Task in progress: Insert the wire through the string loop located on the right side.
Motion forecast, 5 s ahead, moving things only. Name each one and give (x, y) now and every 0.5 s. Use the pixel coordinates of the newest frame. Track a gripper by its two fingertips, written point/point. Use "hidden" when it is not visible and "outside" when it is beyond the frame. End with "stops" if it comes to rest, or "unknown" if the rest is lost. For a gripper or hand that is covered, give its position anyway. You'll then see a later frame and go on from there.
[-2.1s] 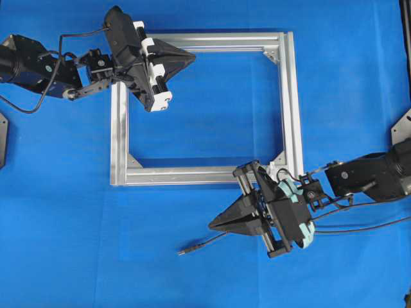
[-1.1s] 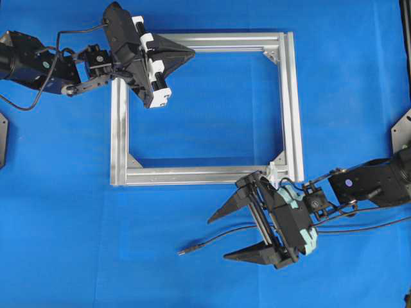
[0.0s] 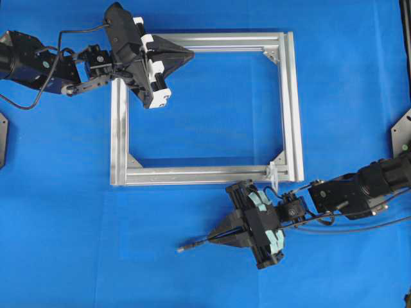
black wire with plug: (293, 228) (294, 228) (294, 227) (295, 227) (296, 226) (299, 224) (325, 205) (341, 194) (349, 185) (345, 170) (345, 169)
robot's right gripper: (206, 241)/(205, 240) (208, 240)/(208, 239) (211, 239)/(211, 238) (211, 239)/(211, 238) (211, 239)/(211, 238) (214, 238)/(213, 237) (272, 217)/(272, 216) (321, 199)/(320, 197) (321, 194)/(321, 193) (314, 176)/(314, 175) (313, 175)/(313, 174)

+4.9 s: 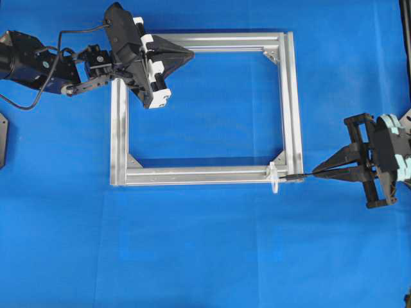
black wire with plug: (345, 169) (345, 169) (345, 169) (344, 170) (334, 173) (328, 174) stops
robot's left gripper: (190, 55)/(191, 58) (189, 55)/(190, 58) (190, 55)/(191, 58) (190, 55)/(191, 58) (190, 55)/(191, 58) (190, 55)/(191, 58) (196, 76)/(196, 78) (193, 167)/(193, 170) (187, 190)/(186, 193) (234, 179)/(234, 182) (262, 178)/(262, 181)
robot's right gripper: (313, 175)/(313, 174) (313, 175)/(313, 174) (313, 175)/(313, 174) (310, 175)/(310, 174) (286, 177)/(286, 176) (273, 176)/(273, 175) stops

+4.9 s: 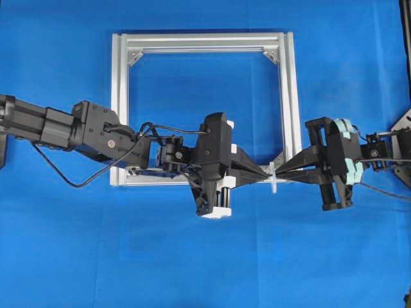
robot's left gripper: (263, 178)/(263, 181) (263, 173)/(262, 186) (262, 159)/(261, 202) (255, 163)/(254, 204) (255, 164)/(254, 204) (255, 164)/(254, 204) (254, 164)/(253, 204) (254, 179)/(253, 188) (254, 177)/(254, 184) stops
robot's right gripper: (273, 175)/(273, 174) (274, 175)/(273, 174) (273, 175)/(273, 174) (273, 175)/(273, 174) (274, 175)/(273, 174) (274, 175)/(273, 174) (273, 175)/(273, 174) (273, 176)/(273, 175) (274, 176)/(274, 175) (276, 190)/(272, 162) (277, 197)/(272, 155)

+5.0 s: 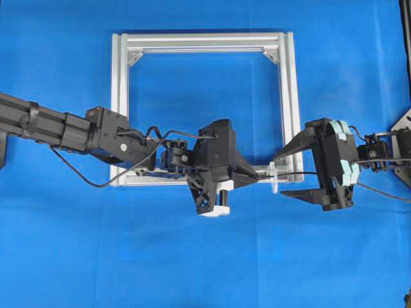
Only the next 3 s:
black wire with plug: (328, 175) (298, 182) (270, 186) (257, 182) (259, 181) (268, 177) (268, 177)
robot's left gripper: (253, 177)/(253, 184) (202, 171)/(202, 178) (134, 161)/(133, 168) (109, 158)/(108, 165) (108, 155)/(106, 172) (109, 144)/(104, 183) (115, 143)/(109, 183)
robot's right gripper: (277, 197)/(272, 155) (278, 198)/(273, 155) (280, 200)/(274, 158) (280, 200)/(274, 158) (280, 200)/(274, 158) (281, 200)/(274, 157) (290, 198)/(282, 152)

